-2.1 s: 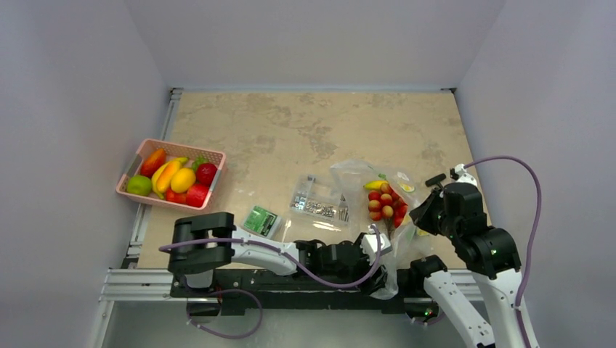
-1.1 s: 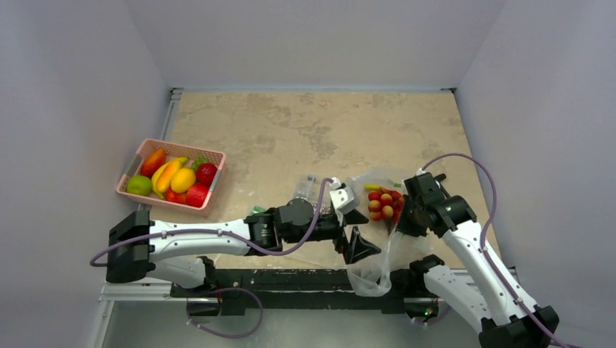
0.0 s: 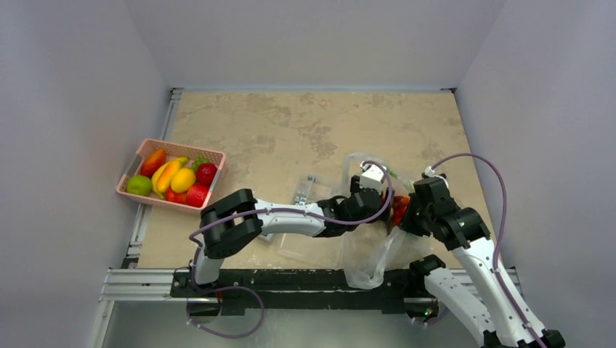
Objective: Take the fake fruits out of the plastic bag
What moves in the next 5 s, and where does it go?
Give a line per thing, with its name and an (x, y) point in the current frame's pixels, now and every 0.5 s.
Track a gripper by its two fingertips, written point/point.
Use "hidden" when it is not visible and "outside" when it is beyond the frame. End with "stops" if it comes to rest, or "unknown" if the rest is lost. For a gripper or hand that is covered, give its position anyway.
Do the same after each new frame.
red grape bunch: (395, 208) (396, 205) (392, 208) (377, 217) (368, 224) (350, 225) (286, 195) (214, 165) (177, 161) (158, 163) (153, 174)
robot's left gripper: (371, 194)/(391, 202) (375, 195)/(394, 202) (384, 196)/(392, 200) (381, 193)/(389, 198) (377, 199)/(385, 205) (359, 188)/(366, 197) (277, 153)/(288, 160) (191, 124)/(204, 124) (143, 123)/(155, 121) (126, 129)/(138, 125) (123, 144)/(154, 135)

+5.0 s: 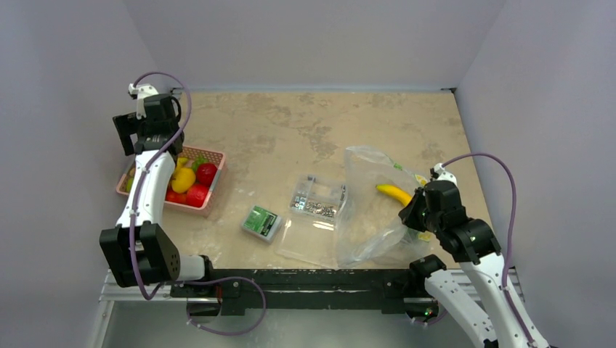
clear plastic bag: (382, 210) (381, 209) (376, 205) (371, 197) (372, 205) (372, 210) (379, 216) (377, 213) stops
dark green avocado: (410, 234) (409, 233) (399, 225) (379, 211) (385, 217) hidden hidden hidden (382, 220) (379, 220) (375, 219)
yellow banana: (396, 193) (396, 193) (386, 189) (377, 178) (378, 190) (383, 195) (386, 193) (383, 189) stops
robot's left gripper: (124, 145)/(155, 135) (173, 143)/(203, 133) (294, 200)/(311, 210) (342, 198)/(358, 208) (356, 204)/(369, 212) (370, 211)/(385, 221) (374, 217)/(395, 230) (381, 221)/(393, 229) (375, 215)/(386, 226) (345, 200)/(354, 213) (361, 214)/(369, 226)
robot's right gripper: (401, 213)/(401, 213) (400, 213)/(400, 213) (391, 203)/(391, 203) (389, 197)/(389, 197) (387, 205)/(387, 205) (387, 205)/(387, 205) (399, 211)/(399, 211) (390, 210)/(390, 210) stops

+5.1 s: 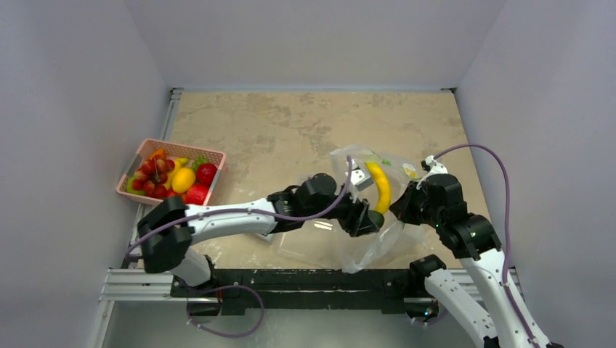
dark green avocado: (374, 219) (382, 241) (389, 248) (392, 247) (394, 247) hidden hidden (362, 203) hidden hidden hidden
yellow banana: (381, 186) (381, 192) (385, 195) (386, 196) (387, 197) (387, 197) (387, 199) (385, 208) stops
robot's left gripper: (370, 216)/(378, 228) (369, 214)/(388, 228) (373, 225)/(388, 239) (378, 232)/(393, 247) (386, 240)/(398, 253) (381, 233)/(389, 242) (382, 218)/(390, 227) (337, 201)/(349, 211) (252, 185)/(268, 190) (185, 182)/(198, 172) (192, 165)/(198, 152)

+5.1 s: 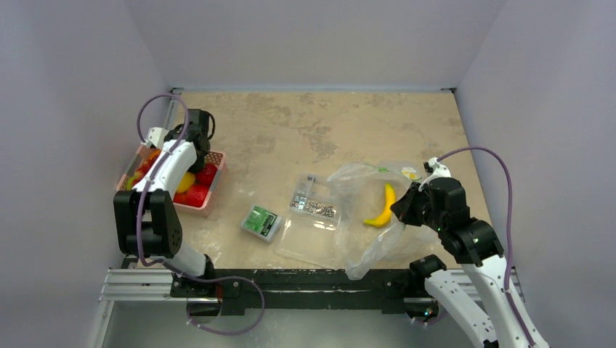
clear plastic bag: (379, 214) (379, 214) (379, 214) (379, 214) (380, 214) (381, 215) (383, 216) (383, 216) (385, 214) (392, 211) (394, 209)
yellow banana: (385, 208) (385, 208) (385, 208) (385, 208) (385, 208) (386, 208) (384, 207) (381, 207) (384, 217) (343, 206) (243, 176)
robot's left gripper: (190, 168)/(194, 153) (186, 175)/(192, 148) (240, 175)/(252, 157) (327, 214)/(339, 225) (364, 205)/(377, 215) (379, 211)/(395, 224) (374, 214)/(388, 224) (375, 221)/(380, 226) (377, 231)/(380, 237) (343, 229)/(345, 235) (245, 185)/(252, 186)
robot's right gripper: (392, 207)/(392, 207) (393, 207)/(393, 207) (392, 206)/(392, 206) (392, 206)/(392, 206) (392, 206)/(392, 206) (392, 206)/(392, 206) (392, 207)/(392, 207) (393, 208)/(393, 208) (399, 204)/(399, 204) (407, 206)/(407, 206) (408, 206)/(414, 209)

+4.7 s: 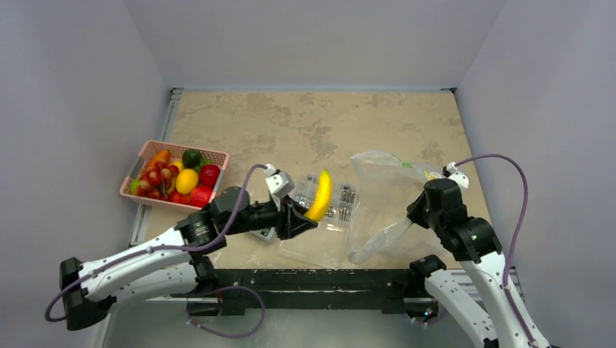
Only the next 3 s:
yellow banana: (321, 197) (190, 162) (172, 156) (191, 180) stops
robot's left gripper: (314, 216)/(317, 222) (216, 174)/(224, 173) (196, 165)/(203, 162) (196, 173)/(202, 169) (185, 182)/(207, 170) (187, 160)/(214, 148) (192, 141)/(221, 151)
robot's right gripper: (409, 207)/(409, 207) (407, 204)/(417, 210) (401, 201)/(421, 211) (405, 196)/(426, 205) (409, 194)/(433, 204) (435, 184)/(465, 193) (482, 164)/(519, 176)

